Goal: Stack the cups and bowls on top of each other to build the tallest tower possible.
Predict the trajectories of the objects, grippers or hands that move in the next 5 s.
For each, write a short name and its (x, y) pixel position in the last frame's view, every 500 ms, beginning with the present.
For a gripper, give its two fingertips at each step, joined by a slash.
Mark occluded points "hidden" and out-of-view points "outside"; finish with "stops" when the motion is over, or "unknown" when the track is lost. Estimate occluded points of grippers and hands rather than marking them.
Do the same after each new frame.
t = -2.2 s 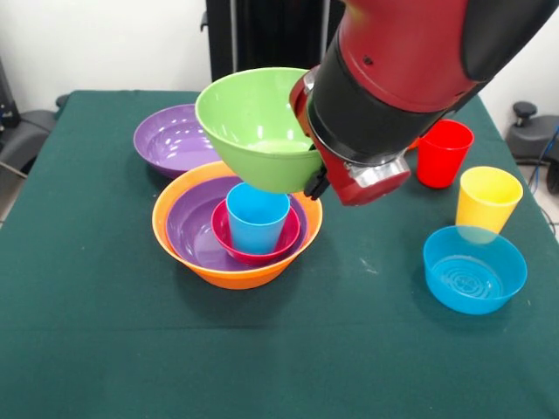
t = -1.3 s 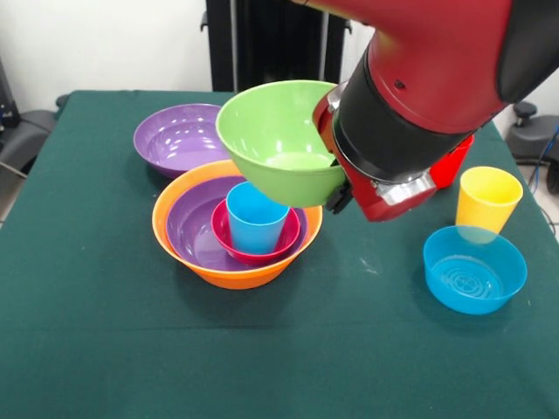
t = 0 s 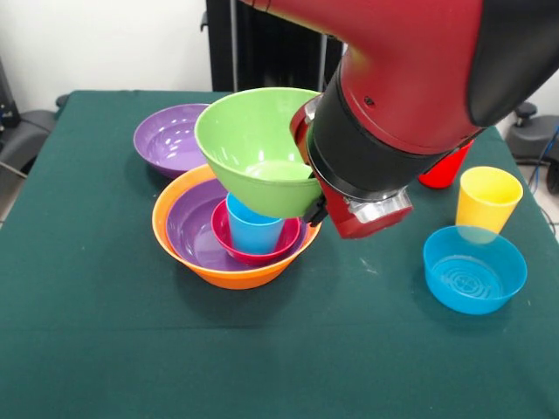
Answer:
green bowl: (265, 152) (269, 152) (262, 152) (259, 152) (259, 154) (255, 161) (240, 166) (223, 165) (229, 158) (255, 140) (268, 133)
robot gripper: (309, 179)/(307, 221) (312, 180)/(310, 222) (304, 181)/(302, 222) (301, 181)/(299, 222) (301, 182)/(298, 223) (297, 189)/(294, 230) (283, 194)/(281, 235) (267, 196)/(267, 234) (272, 188)/(274, 224) (298, 167)/(299, 205) (314, 155)/(314, 197)

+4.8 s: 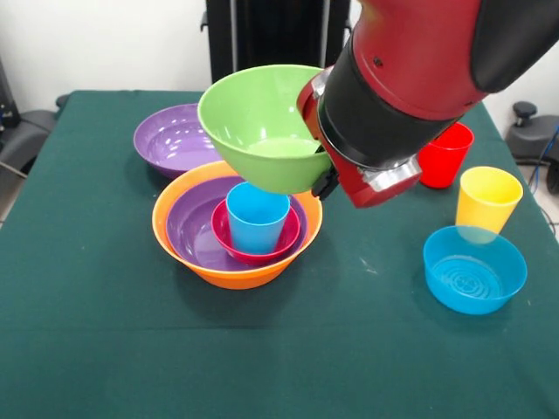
green bowl: (271, 129) (264, 138) (248, 141) (235, 139) (233, 139) (235, 143) (239, 150) (245, 160) stops
robot gripper: (315, 154)/(315, 194) (312, 158)/(311, 202) (295, 161)/(293, 206) (282, 161)/(279, 205) (279, 162)/(276, 205) (280, 166)/(278, 208) (284, 174)/(283, 215) (289, 183)/(289, 223) stops

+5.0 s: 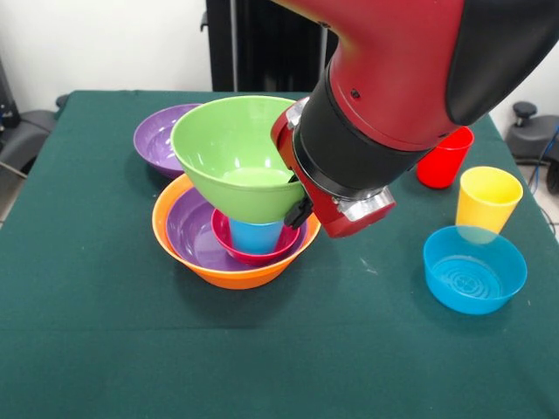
green bowl: (245, 159) (245, 159) (245, 159) (245, 159) (247, 158) (258, 152) (267, 146) (267, 144) (261, 144) (256, 144) (250, 147)
robot gripper: (288, 183)/(288, 223) (288, 183)/(288, 223) (288, 183)/(288, 223) (288, 183)/(288, 223) (290, 182)/(290, 222) (300, 178)/(300, 216) (308, 172)/(308, 209) (308, 170)/(307, 208) (301, 170)/(301, 208) (297, 170)/(296, 207) (291, 173)/(291, 211)

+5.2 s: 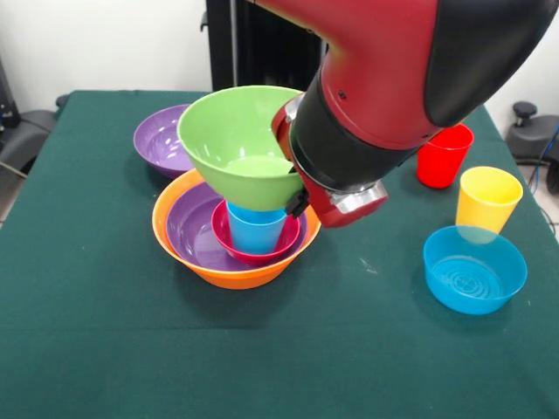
green bowl: (247, 148) (227, 159) (226, 161) (235, 161) (253, 161) (256, 161) (256, 161) (253, 160) (250, 158) (251, 162) (266, 204)
robot gripper: (289, 174)/(289, 212) (267, 188)/(267, 225) (266, 190)/(266, 227) (276, 189)/(276, 226) (294, 188)/(295, 225) (296, 188)/(297, 225) (296, 188)/(297, 224) (293, 187)/(294, 222) (287, 186)/(289, 220) (286, 186)/(290, 222) (273, 189)/(299, 238)

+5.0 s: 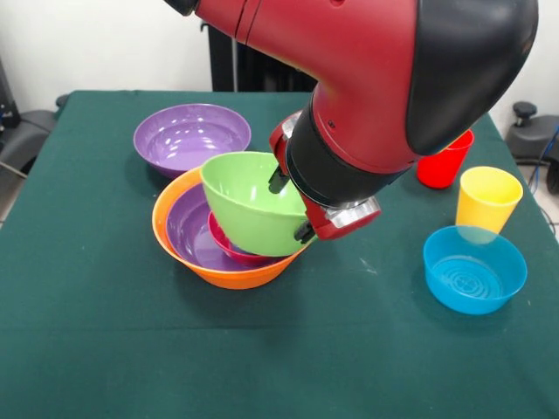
green bowl: (266, 204) (292, 200) (305, 199) (289, 195) (255, 189) (249, 198) (257, 179) (259, 109) (243, 63) (257, 61) (281, 87)
blue cup: (257, 220) (268, 220) (274, 219) (271, 217) (264, 212) hidden hidden (266, 209) stops
small magenta bowl: (252, 230) (256, 226) (262, 223) stops
robot gripper: (273, 189)/(299, 238) (273, 188)/(298, 238) (273, 187)/(298, 238) (279, 196)/(298, 237) (292, 216)/(303, 233) (306, 219)/(316, 235) (306, 203)/(316, 220) (305, 133)/(314, 151) (284, 79)/(293, 101) (300, 75)/(309, 97) (328, 101)/(339, 123)

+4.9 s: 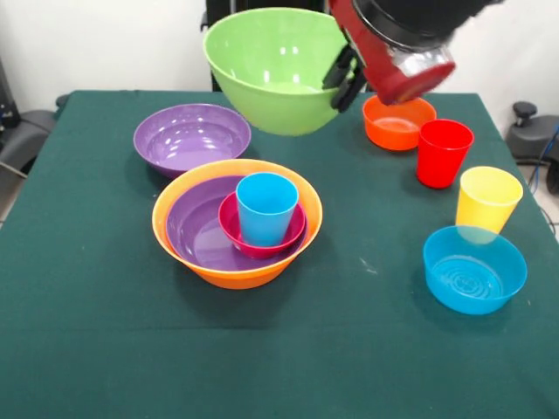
green bowl: (279, 72) (290, 148) (284, 186) (290, 180) (291, 169) (282, 148) (276, 123) (274, 110) (260, 127) (256, 130) (265, 138)
robot gripper: (326, 85)/(336, 107) (339, 168)/(350, 189) (329, 216)/(340, 231) (335, 209)/(345, 225) (336, 197)/(347, 214) (327, 175)/(337, 193) (319, 150)/(329, 169) (315, 137)/(324, 155) (302, 152)/(311, 169) (297, 156)/(306, 174) (308, 163)/(317, 180)

